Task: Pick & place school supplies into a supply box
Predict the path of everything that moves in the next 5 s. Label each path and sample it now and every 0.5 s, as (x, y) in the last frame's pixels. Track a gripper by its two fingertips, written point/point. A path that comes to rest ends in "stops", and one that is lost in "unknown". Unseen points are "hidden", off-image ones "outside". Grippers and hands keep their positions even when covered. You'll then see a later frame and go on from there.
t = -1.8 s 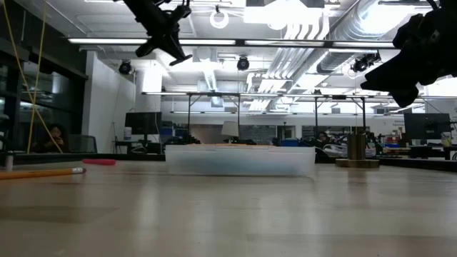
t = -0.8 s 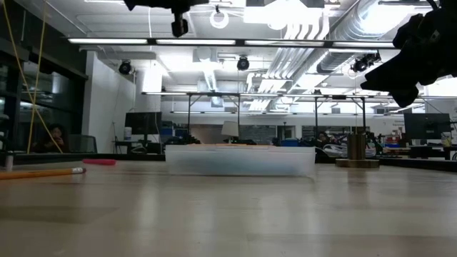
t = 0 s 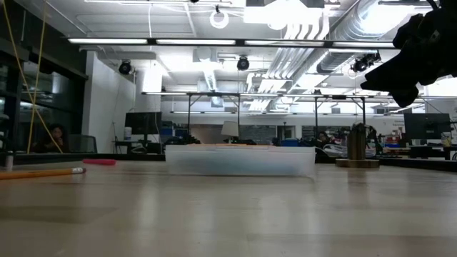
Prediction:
dark pen: hidden hidden hidden hidden (215, 17) (206, 41) (194, 70) (191, 72) (202, 48) (209, 33) (215, 21)
robot's left gripper: outside outside outside outside (210, 2)/(210, 0) (206, 57)/(207, 56) (199, 77)/(200, 76) (198, 73)/(199, 73) (208, 49)/(209, 48) (217, 26)/(218, 24) (220, 22)/(221, 21)

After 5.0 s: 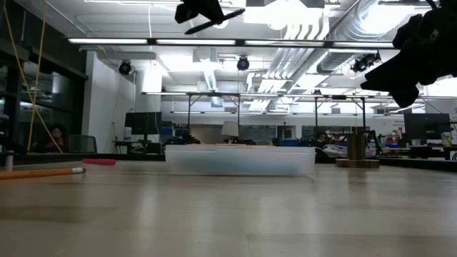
dark pen: (215, 21) (225, 38) (228, 59) (229, 82) (235, 101) (246, 118) (235, 140) (240, 144) (243, 150) hidden hidden
robot's left gripper: (220, 22)/(221, 21) (228, 45)/(228, 44) (232, 54)/(233, 53) (232, 84)/(233, 83) (244, 95)/(245, 95) (252, 116)/(253, 115) (241, 138)/(241, 138) (244, 146)/(244, 146) (248, 145)/(249, 145) (251, 153)/(252, 153) (252, 153)/(253, 153)

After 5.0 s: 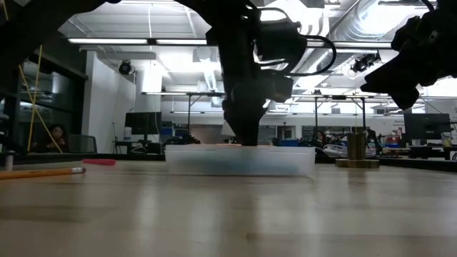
robot's left gripper: (252, 153)/(253, 153) (250, 153)/(255, 153) (238, 128)/(242, 127) (225, 94)/(229, 92) (196, 65)/(201, 61) (190, 44)/(197, 38) (189, 44)/(198, 38) (176, 62)/(186, 59) (164, 74)/(179, 74) (132, 99)/(147, 104) (117, 110)/(131, 115)

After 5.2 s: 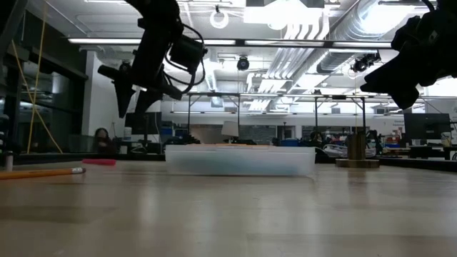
pink utility knife: (99, 162) (99, 162) (99, 162) (99, 162) (99, 162) (99, 162) (100, 162) (100, 163) (100, 163) (113, 150) (149, 113)
robot's left gripper: (122, 116)/(135, 121) (113, 125)/(126, 130) (95, 142)/(109, 147) (94, 152)/(109, 156) (93, 154)/(108, 158) (91, 166)/(106, 169) (92, 167)/(107, 169) (100, 168)/(102, 168) (102, 166)/(103, 166) (113, 151)/(115, 151) (148, 116)/(149, 116)
robot's right gripper: (365, 82)/(362, 88) (365, 82)/(362, 88) (365, 82)/(362, 88) (365, 82)/(362, 88) (363, 77)/(361, 84) (363, 76)/(360, 82) (363, 76)/(360, 82) (363, 75)/(360, 82) (361, 70)/(359, 77) (359, 63)/(357, 70) (359, 60)/(356, 68)

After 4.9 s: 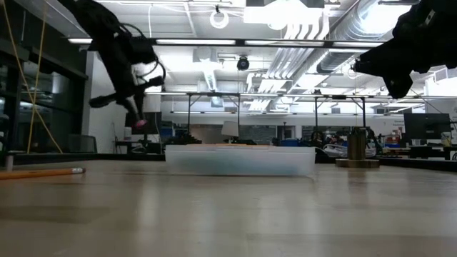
pink utility knife: (141, 124) (180, 72) (203, 26) hidden hidden (243, 1) (247, 1) hidden (250, 1) stops
robot's left gripper: (141, 125)/(142, 125) (180, 74)/(180, 73) (204, 27)/(204, 26) outside outside outside (250, 4)/(250, 2) outside outside (253, 4)/(253, 2) (253, 5)/(253, 2)
robot's right gripper: (359, 60)/(356, 68) (359, 60)/(356, 68) (359, 60)/(356, 67) (356, 37)/(354, 46) (357, 35)/(354, 44) (349, 14)/(345, 24) outside/(315, 6) outside/(272, 1) outside/(253, 9) outside/(245, 10) outside/(245, 11)

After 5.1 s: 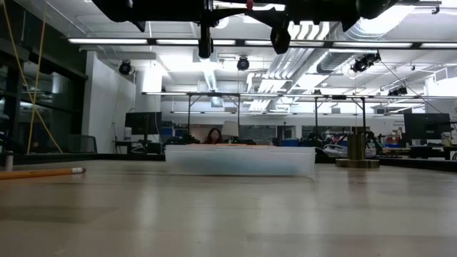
pink utility knife: (250, 4) (251, 9) (251, 14) (250, 16) (250, 20) (258, 26) (272, 33) (286, 41) (271, 60) (257, 79) (246, 95)
robot's left gripper: (253, 5)/(253, 2) (253, 6)/(253, 3) (253, 11)/(253, 3) (252, 16)/outside (247, 30)/(249, 10) (236, 53)/(238, 32) (208, 97)/(217, 81) (155, 114)/(169, 106) (137, 112)/(151, 105) (134, 101)/(146, 90) (134, 91)/(144, 80)
robot's right gripper: outside/(245, 10) (246, 4)/(246, 5) (246, 5)/(246, 5) (246, 8)/(246, 8) (246, 12)/(246, 12) (254, 13)/(254, 13) (269, 18)/(269, 18) (273, 25)/(273, 25) (259, 42)/(259, 42) (242, 63)/(242, 63) (225, 84)/(225, 84)

